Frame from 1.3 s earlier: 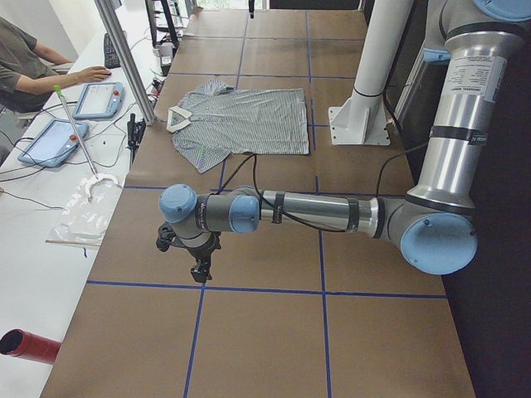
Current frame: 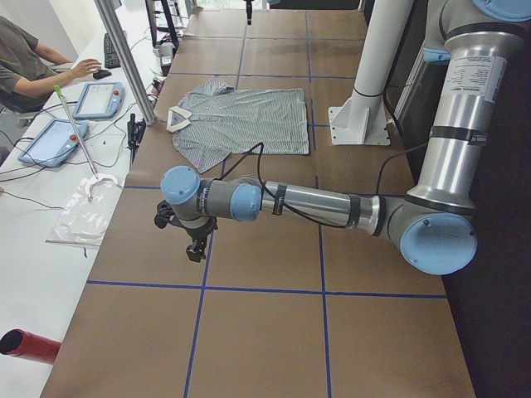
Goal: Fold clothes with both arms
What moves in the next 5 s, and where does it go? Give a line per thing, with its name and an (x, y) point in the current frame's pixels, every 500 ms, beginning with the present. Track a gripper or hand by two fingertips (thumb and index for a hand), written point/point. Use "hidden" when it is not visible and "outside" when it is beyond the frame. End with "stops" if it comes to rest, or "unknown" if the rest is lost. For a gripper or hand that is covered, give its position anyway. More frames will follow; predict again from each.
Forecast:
person's right hand: (94, 70)/(102, 65) (76, 82)/(83, 79) (57, 94)/(63, 94) (40, 105)/(45, 109) stops
robot's left gripper: (203, 255)/(214, 228) (200, 251)/(213, 225) (201, 255)/(214, 229) (202, 256)/(215, 230) (204, 257)/(217, 231) (204, 257)/(217, 231) (204, 256)/(216, 230) (203, 251)/(217, 226) (207, 247)/(221, 222) (208, 246)/(221, 221) (207, 226)/(217, 201)
robot's right gripper: (250, 30)/(249, 24) (229, 49)/(230, 43) (212, 69)/(215, 62) (211, 78)/(216, 71) (213, 81)/(218, 74) (214, 82)/(217, 77) (214, 79)/(214, 79) (211, 85)/(211, 85) (204, 97)/(204, 97) (207, 104)/(208, 103) (205, 101)/(210, 94)

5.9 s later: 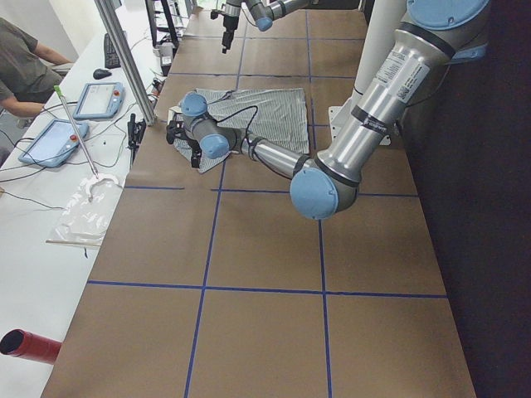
robot's left gripper: (199, 167)/(202, 148) (192, 174)/(196, 159) (196, 176)/(199, 164) (199, 176)/(202, 165) (200, 174)/(202, 169) (200, 158)/(200, 158) (203, 135)/(203, 134) (202, 131)/(202, 131) (206, 130)/(206, 126) (231, 125)/(233, 112) (247, 130)/(248, 117)
robot's right gripper: (225, 56)/(229, 53) (229, 53)/(232, 50) (228, 53)/(231, 50) (227, 53)/(231, 50) (227, 53)/(231, 50) (227, 53)/(231, 50) (226, 54)/(229, 50) (226, 54)/(229, 51) (226, 55)/(230, 51) (235, 66)/(241, 64) (269, 83)/(277, 78)

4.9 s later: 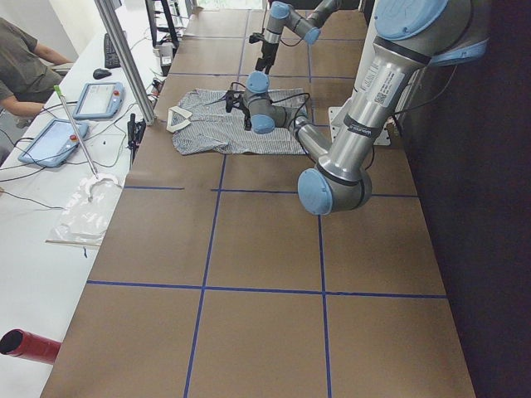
robot's left gripper: (246, 129)/(248, 116) (246, 135)/(247, 121) (246, 136)/(247, 122) (246, 136)/(247, 122) (246, 135)/(247, 121) (246, 135)/(247, 120) (252, 131)/(252, 116) (279, 140)/(277, 126) (305, 151)/(301, 139) (312, 155)/(309, 145) (311, 156)/(308, 147)
robot's right gripper: (260, 80)/(269, 76) (292, 91)/(300, 85) (300, 93)/(307, 86) (300, 94)/(307, 87) (301, 94)/(307, 88) (303, 93)/(304, 91) (304, 90)/(304, 90) (304, 86)/(304, 86) stops

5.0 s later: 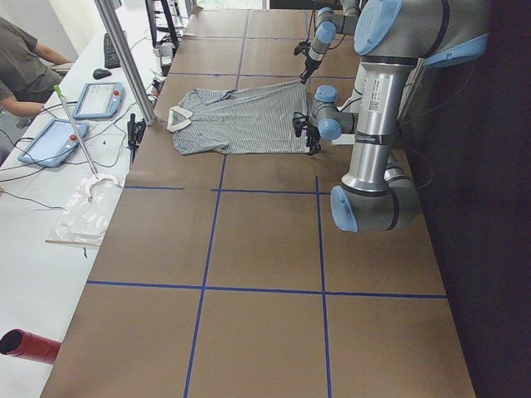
striped polo shirt: (241, 120) (241, 120) (243, 120) (246, 119) (248, 119) (239, 119) (229, 120) (225, 120) stops
robot's left gripper: (311, 155)/(308, 147) (310, 152)/(309, 150) (309, 142)/(309, 142) (313, 138)/(313, 138) (314, 128)/(314, 128) (278, 123)/(278, 123) (231, 130)/(231, 129) (206, 136)/(206, 135) (197, 142)/(197, 142) stops
robot's right gripper: (304, 84)/(304, 84) (304, 84)/(305, 84) (305, 84)/(305, 84) (314, 84)/(314, 83) (316, 76)/(316, 76) (287, 73)/(287, 73) (250, 74)/(250, 74) (224, 81)/(224, 81) (215, 85)/(215, 85) stops

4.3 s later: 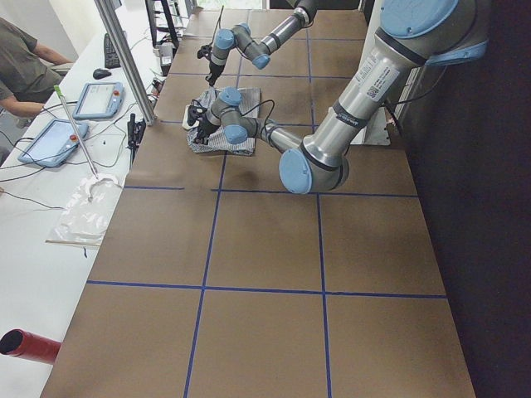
robot's left gripper: (196, 143)/(196, 143) (196, 144)/(196, 144) (197, 146)/(197, 145) (197, 148)/(197, 145) (197, 148)/(197, 145) (198, 149)/(198, 146) (198, 151)/(199, 148) stops
robot's right gripper: (213, 87)/(214, 86) (211, 88)/(215, 84) (224, 84)/(229, 80) (244, 87)/(251, 83) (250, 93)/(258, 89) (252, 93)/(260, 89) (256, 92)/(264, 88) (260, 93)/(266, 90) (262, 94)/(265, 93) (263, 93)/(263, 93) (265, 89)/(265, 89)

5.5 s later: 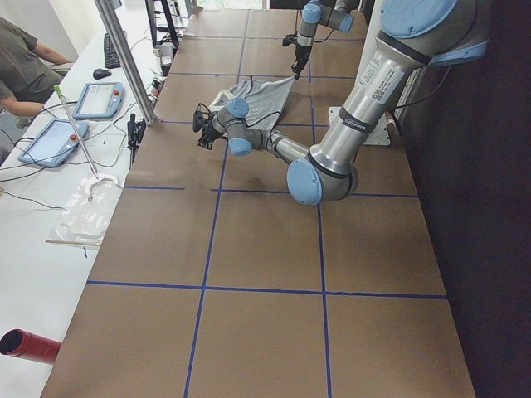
striped polo shirt: (251, 106) (279, 104) (292, 104) (292, 104) (292, 104) (292, 104) (292, 104) (289, 106) (283, 110) (274, 117) (259, 128)
robot's left gripper: (200, 147)/(200, 143) (209, 135)/(209, 131) (236, 124)/(236, 119) (275, 130)/(274, 116) (287, 139)/(285, 127) (287, 144)/(286, 133) (287, 141)/(286, 136) (282, 136)/(282, 136) (265, 142)/(265, 142) (218, 156)/(218, 156) (193, 152)/(194, 148)
robot's right gripper: (296, 81)/(296, 81) (340, 79)/(340, 79) (335, 83)/(339, 76) (302, 77)/(312, 70) (281, 74)/(291, 68) (277, 77)/(288, 71) stops

